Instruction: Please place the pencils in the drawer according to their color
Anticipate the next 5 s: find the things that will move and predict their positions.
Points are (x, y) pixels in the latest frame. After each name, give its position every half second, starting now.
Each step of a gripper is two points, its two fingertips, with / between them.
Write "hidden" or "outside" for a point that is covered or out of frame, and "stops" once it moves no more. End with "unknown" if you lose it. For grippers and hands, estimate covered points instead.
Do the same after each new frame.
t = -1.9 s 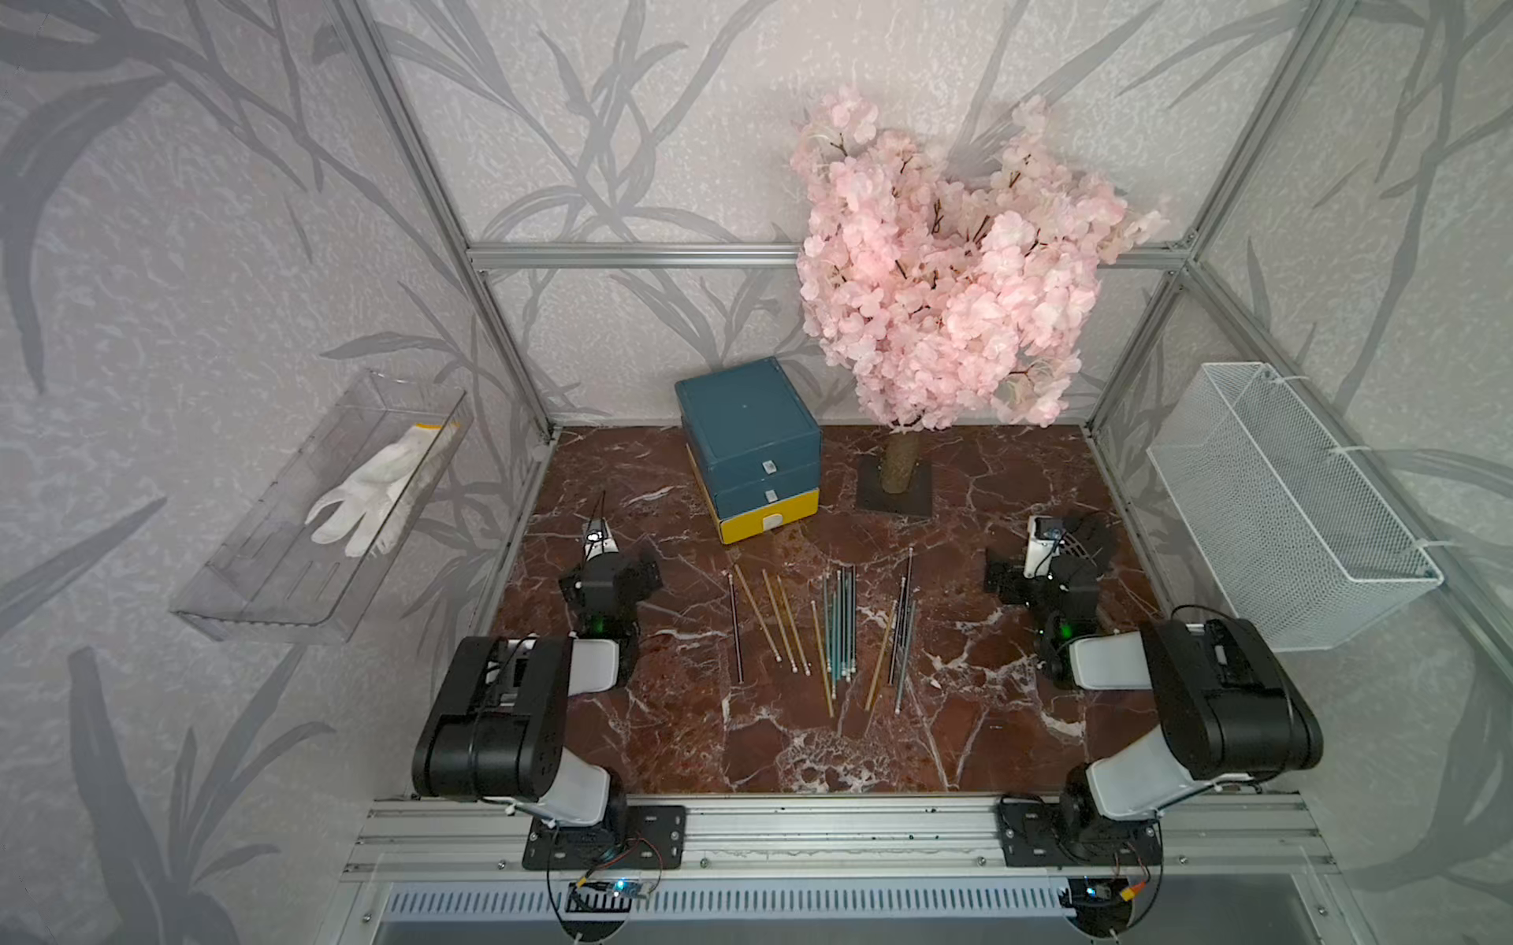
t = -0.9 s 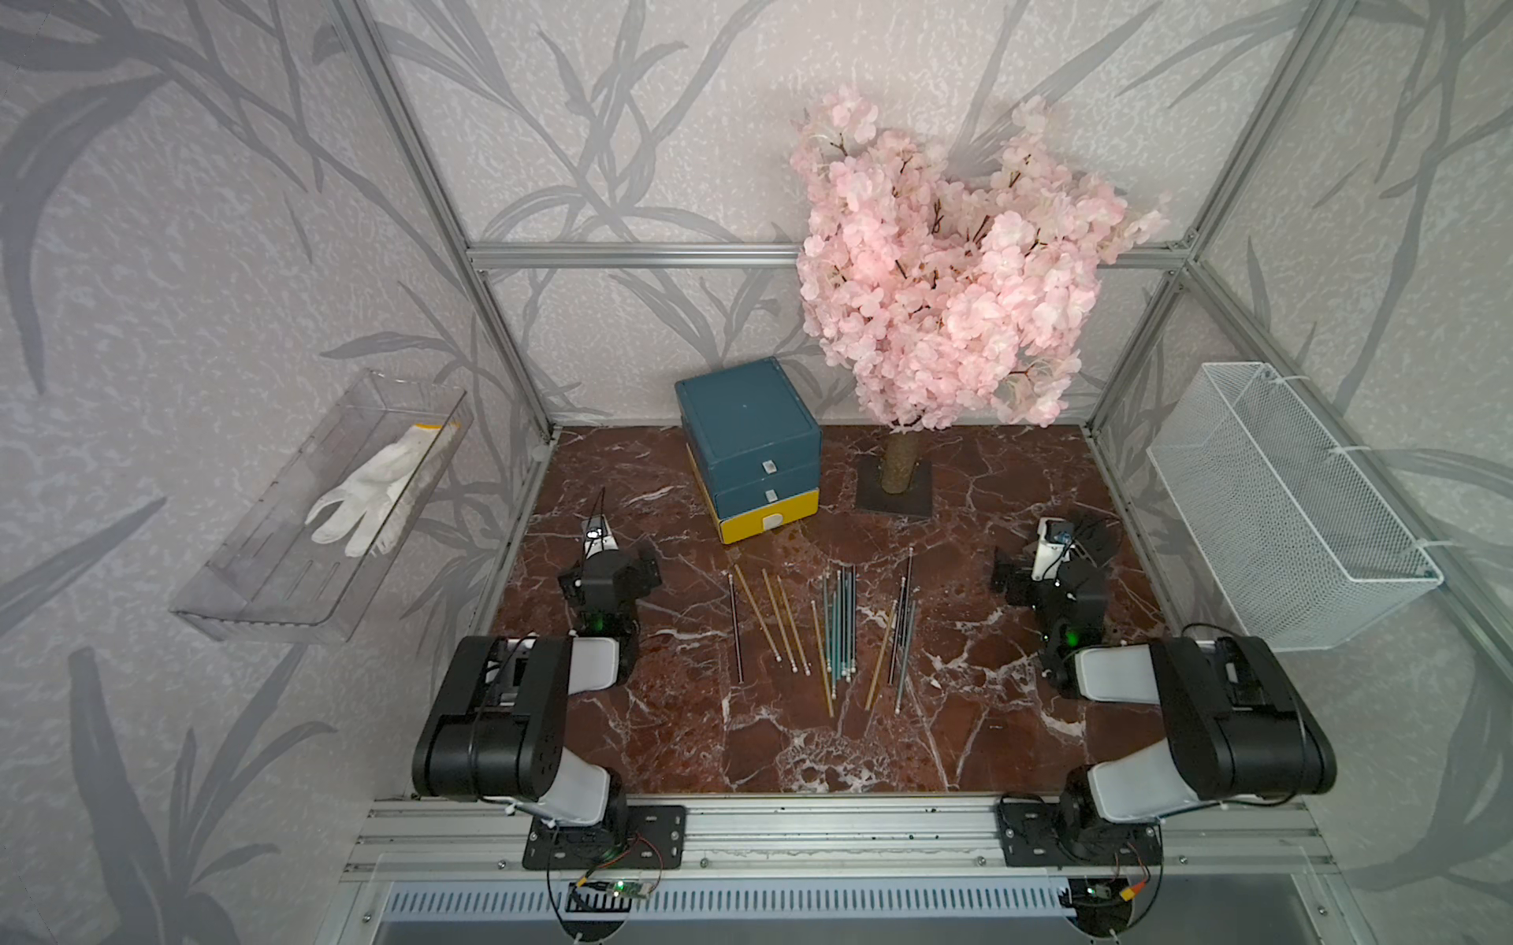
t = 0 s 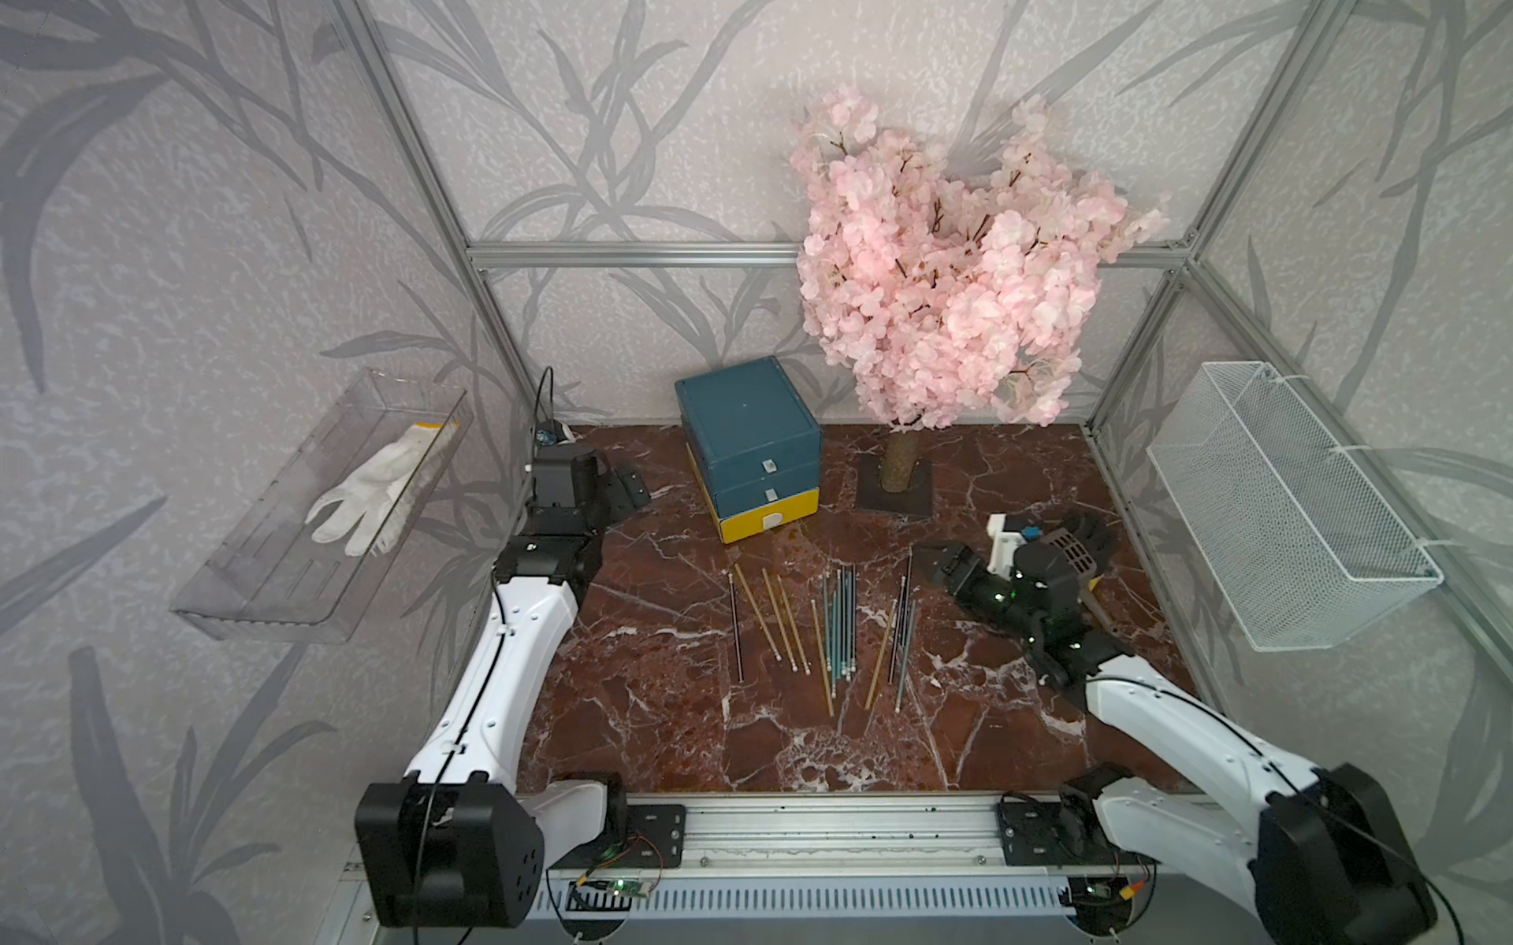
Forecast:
teal drawer: (754, 435) (754, 435) (754, 435) (754, 435) (754, 435) (756, 438) (763, 457) (773, 475) stops
robot's left gripper: (568, 496)/(628, 470) (608, 443)/(661, 415) (628, 446)/(676, 416) (640, 447)/(685, 416) (650, 447)/(695, 417) (653, 447)/(698, 417) (659, 448)/(704, 419) (662, 448)/(707, 419) (663, 447)/(710, 419) (641, 438)/(691, 408) (628, 490)/(681, 461)
robot's right gripper: (914, 547)/(940, 574) (807, 522)/(811, 547) (790, 470)/(792, 494) (765, 459)/(768, 480) (759, 462)/(761, 475) (760, 464)/(760, 465) (772, 488)/(772, 489) (782, 514)/(782, 516) (791, 515)/(801, 550) (849, 549)/(885, 575) (936, 580)/(1001, 593)

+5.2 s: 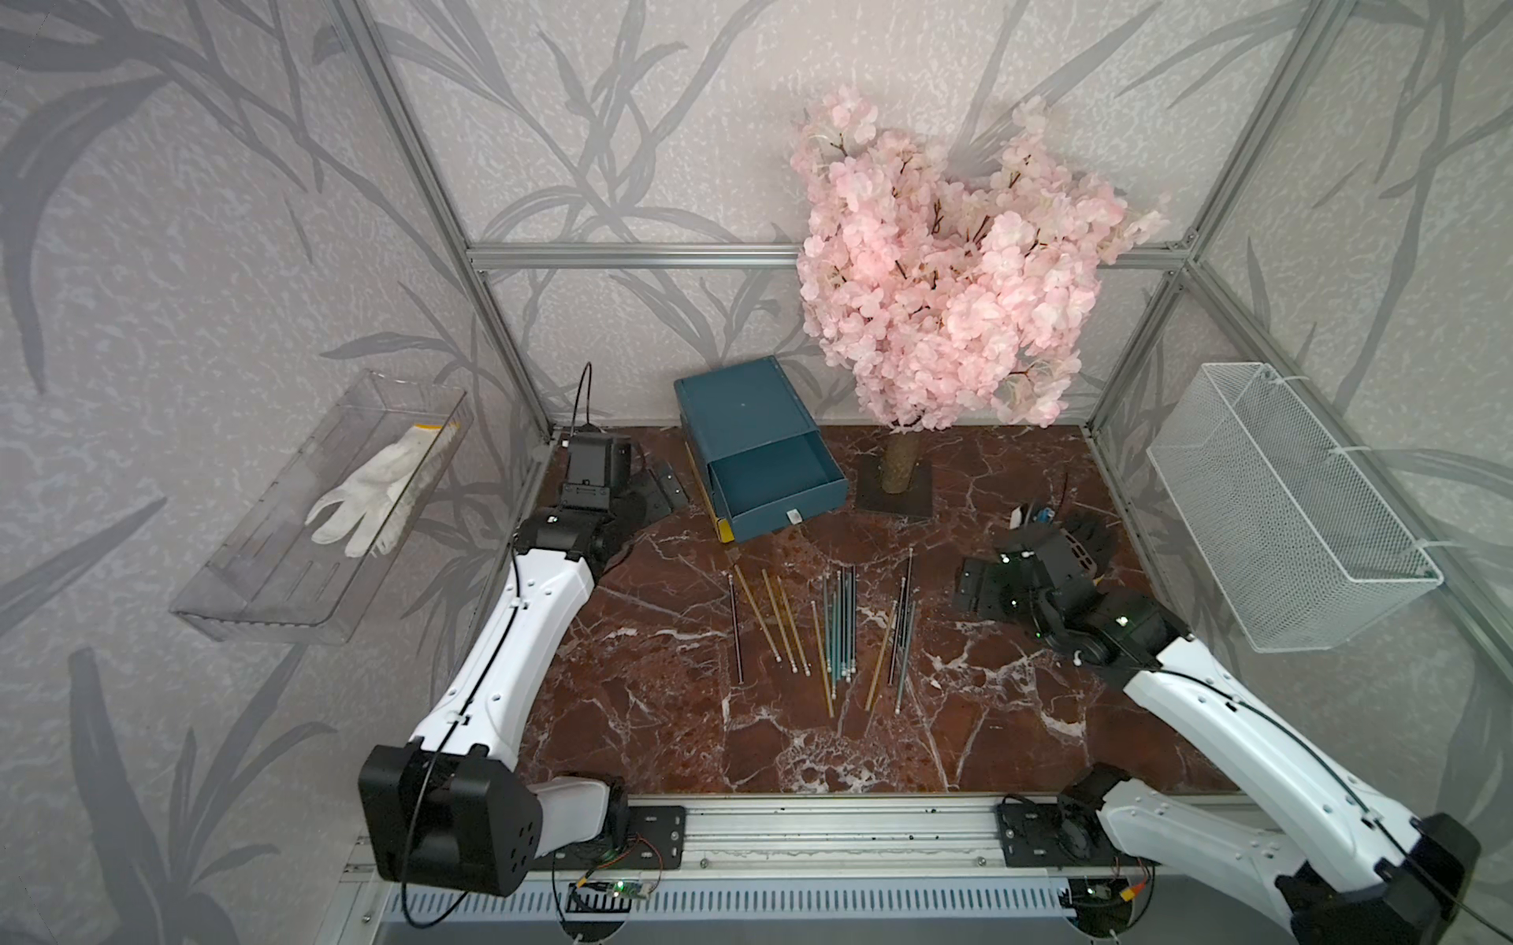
dark blue pencil: (735, 626) (735, 626) (735, 626) (735, 626) (735, 626) (735, 626) (735, 626) (734, 626) (730, 623) (718, 614) (717, 563)
robot's left gripper: (621, 512)/(675, 482) (642, 567)/(696, 538) (656, 593)/(710, 566) (673, 629)/(729, 609) (682, 643)/(740, 630) (693, 645)/(737, 637) (704, 635)/(744, 629) (716, 629)/(733, 627) (723, 630)/(724, 630) (700, 631)/(702, 630) (651, 566)/(652, 565)
robot's right gripper: (960, 573)/(1026, 586) (947, 594)/(1006, 608) (923, 591)/(975, 613) (905, 602)/(954, 625) (891, 615)/(936, 640) (885, 616)/(929, 640) (884, 617)/(928, 641) (883, 613)/(927, 638) (882, 610)/(926, 634) (881, 604)/(924, 628) (876, 596)/(919, 620)

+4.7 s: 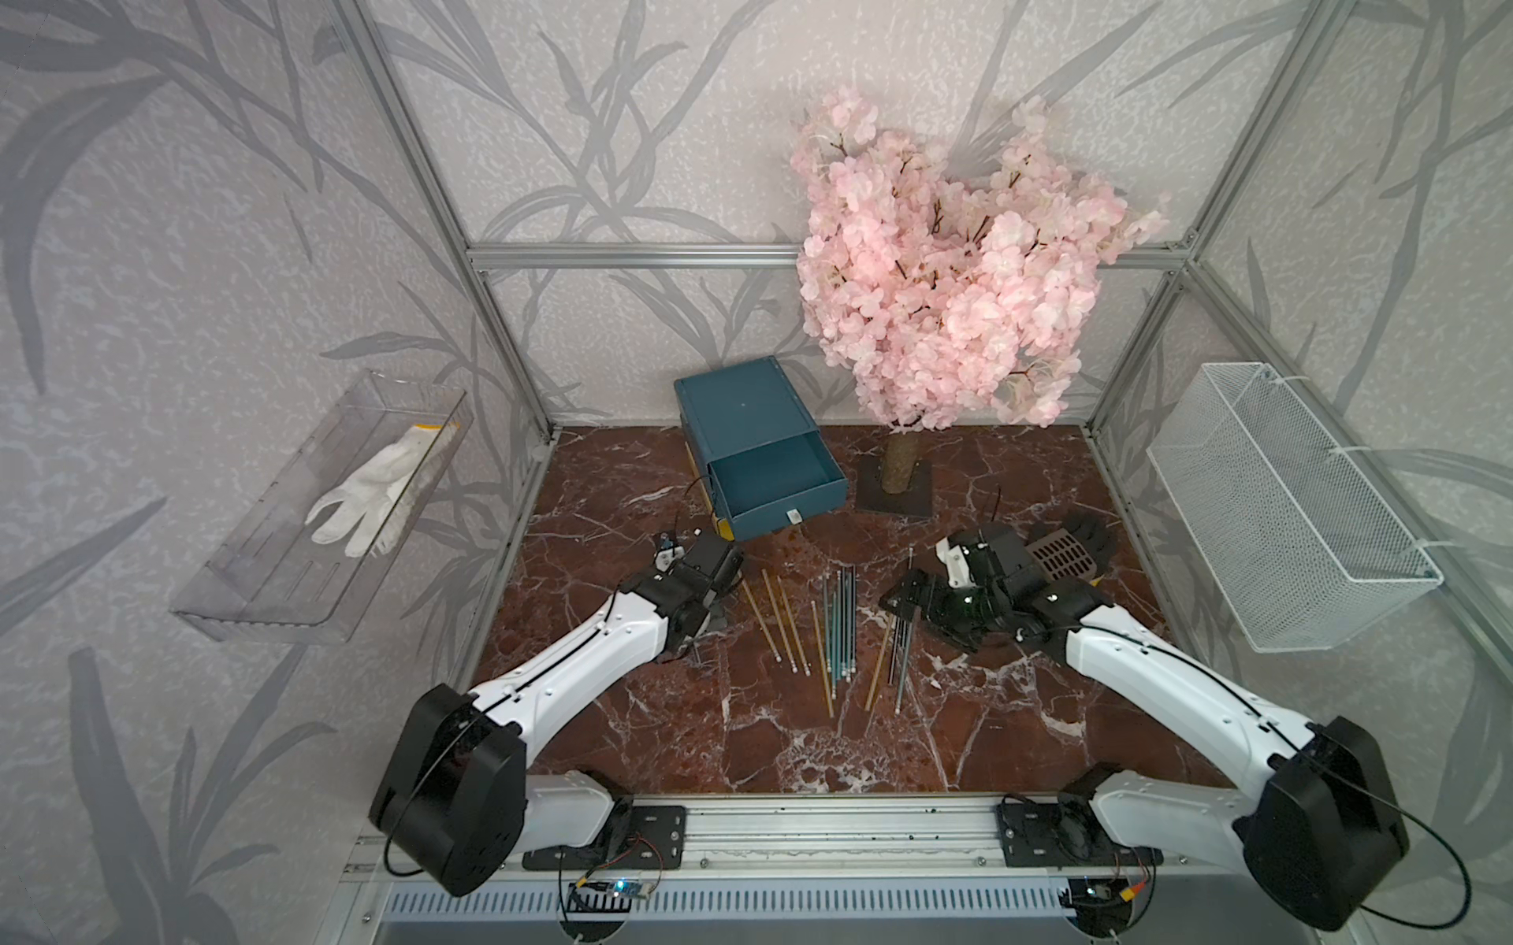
dark blue pencil: (712, 610) (721, 533) (731, 456) (754, 435) (767, 453) (772, 469) (779, 484) (785, 498) stops
robot's left gripper: (683, 614)/(685, 614) (643, 521)/(644, 521) (706, 430)/(708, 430) (761, 442)/(762, 442) (764, 471)/(766, 472) (767, 488)/(768, 489) (752, 492)/(788, 507) (724, 462)/(784, 474) (675, 519)/(737, 507) (677, 534)/(737, 518) (680, 536)/(739, 518)
robot's right gripper: (881, 603)/(924, 628) (873, 593)/(915, 618) (856, 575)/(894, 602) (851, 568)/(888, 596) (850, 564)/(885, 593) (848, 562)/(884, 591) (846, 557)/(882, 586) (864, 561)/(904, 591) (909, 574)/(958, 597) (906, 566)/(936, 578) (905, 559)/(927, 566)

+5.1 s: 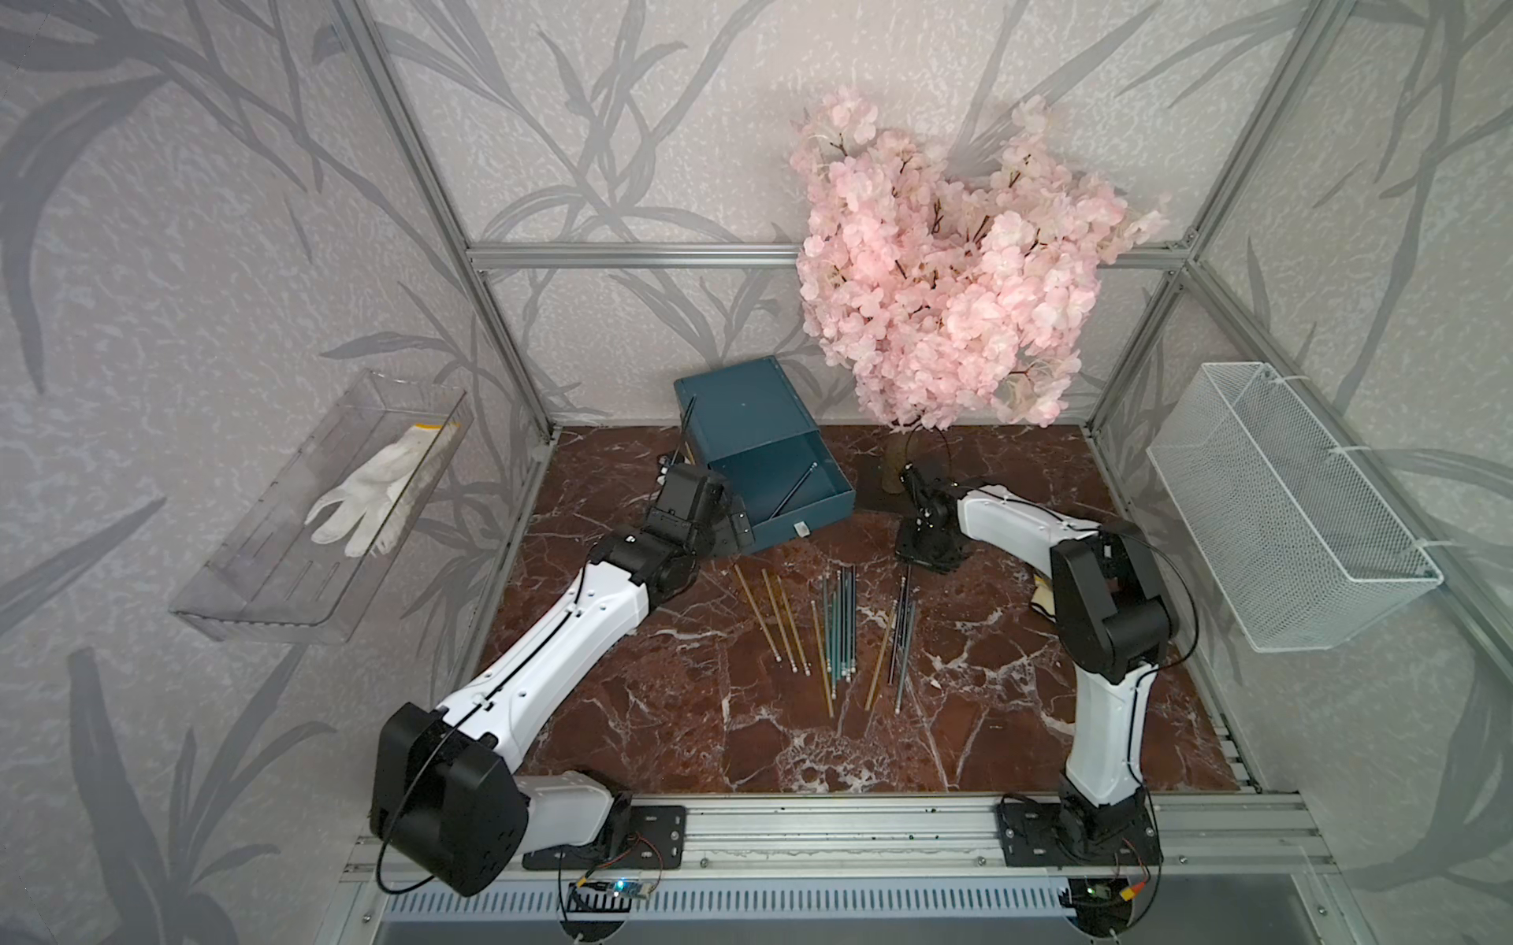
dark blue pencil: (905, 605) (905, 605) (906, 603) (907, 602) (908, 600) (914, 615) (898, 603) (848, 551) (799, 495) (780, 499) (778, 503)
robot's left gripper: (681, 535)/(740, 517) (682, 535)/(741, 516) (683, 535)/(741, 517) (684, 536)/(742, 517) (683, 536)/(741, 517) (683, 537)/(740, 517) (650, 535)/(706, 507) (631, 523)/(686, 490) stops
robot's right gripper: (905, 560)/(926, 566) (902, 556)/(921, 560) (906, 557)/(919, 560) (910, 556)/(913, 556) (911, 560)/(914, 561) (923, 567)/(926, 567) (912, 556)/(915, 558) (870, 489)/(873, 491) (828, 442)/(829, 443) (825, 478)/(831, 482) (884, 555)/(918, 572)

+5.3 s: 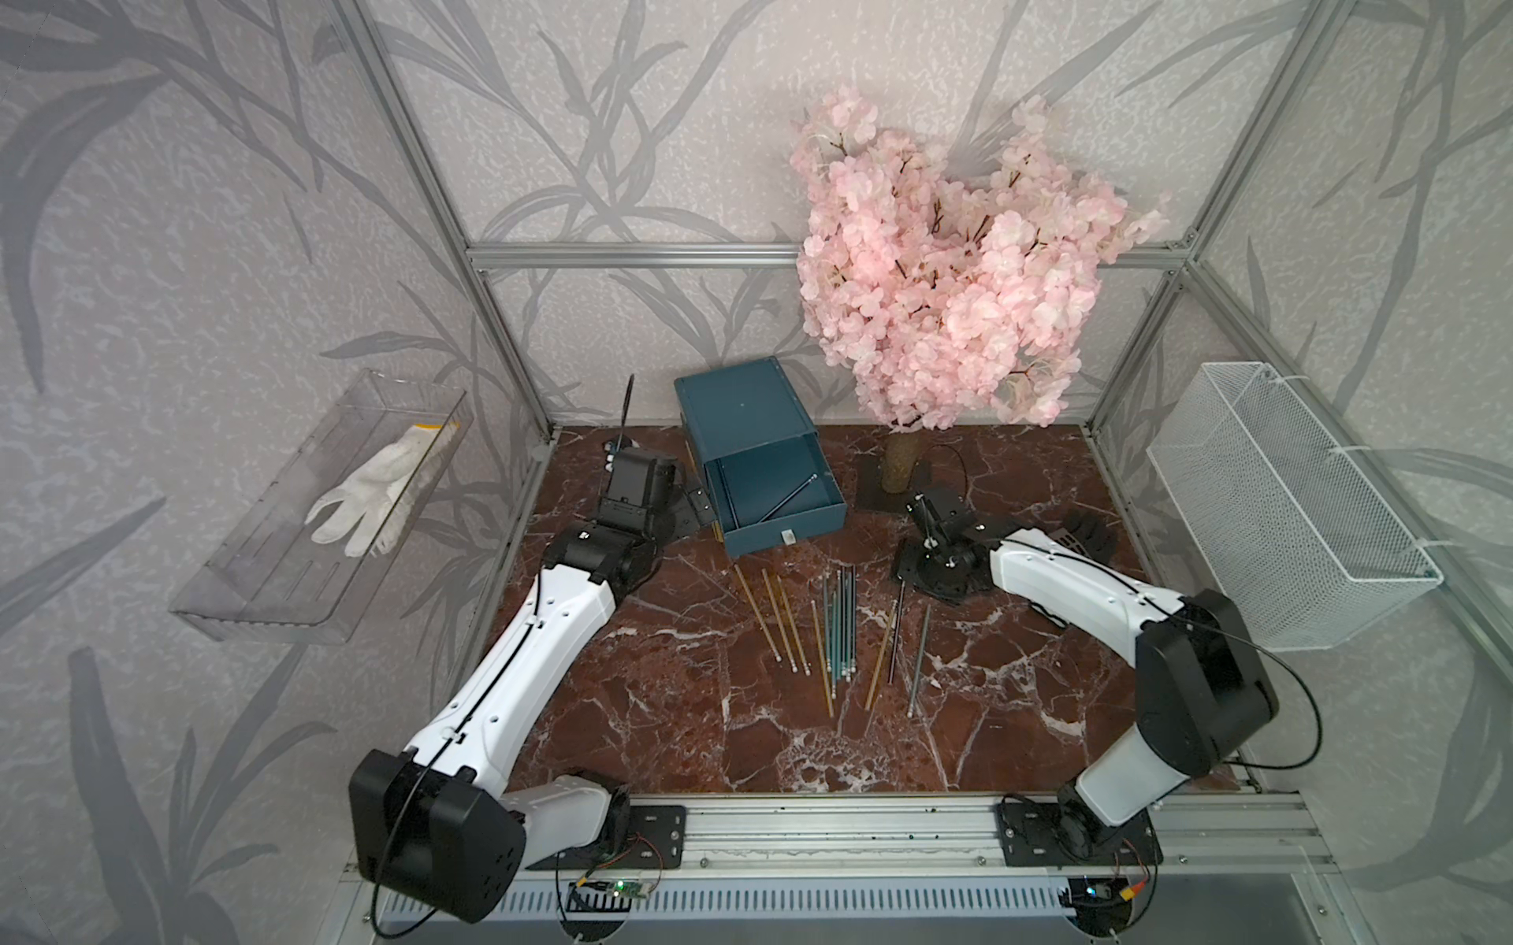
dark blue pencil: (896, 631) (896, 631) (896, 631) (899, 631) (903, 631) (900, 629) (891, 607) (854, 549) (819, 500) (789, 484) (770, 482)
robot's right gripper: (894, 574)/(930, 588) (891, 581)/(917, 587) (894, 582)/(915, 586) (899, 584)/(915, 587) (904, 584)/(909, 585) (904, 585)/(908, 586) (907, 561)/(911, 563) (884, 518)/(887, 520) (853, 439)/(855, 442) (827, 412)/(829, 415) (794, 436)/(797, 438)

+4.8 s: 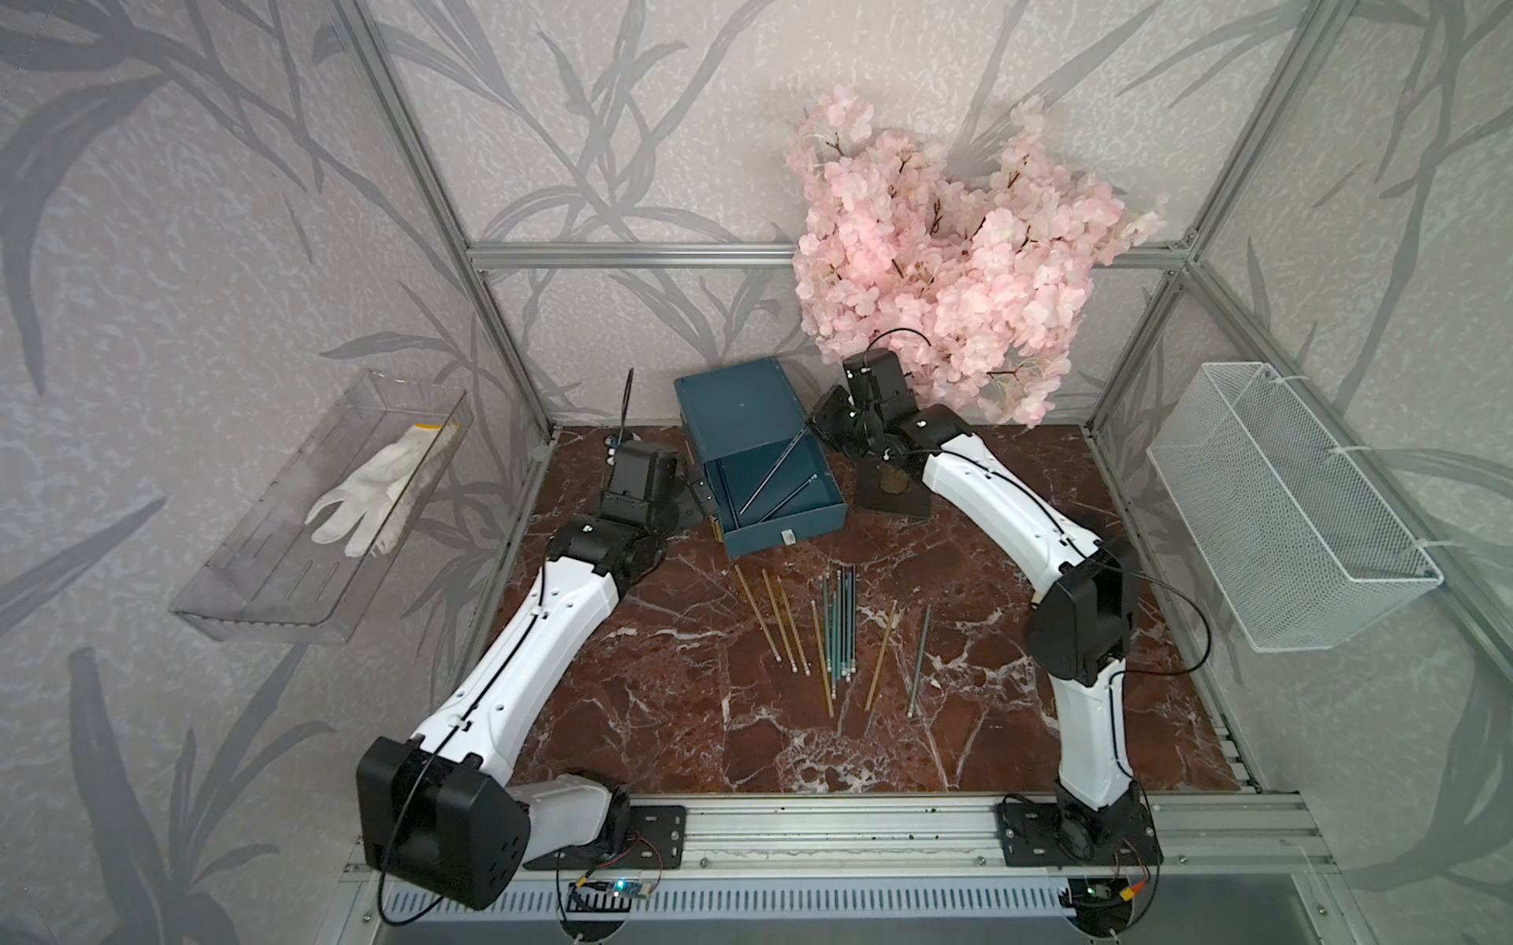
robot's right gripper: (808, 420)/(810, 422) (782, 444)/(798, 455) (782, 449)/(807, 462) (857, 543)/(887, 552) (857, 641)/(885, 640) (854, 652)/(872, 650) (851, 650)/(866, 649) (856, 652)/(867, 651) (864, 661)/(881, 660) stops

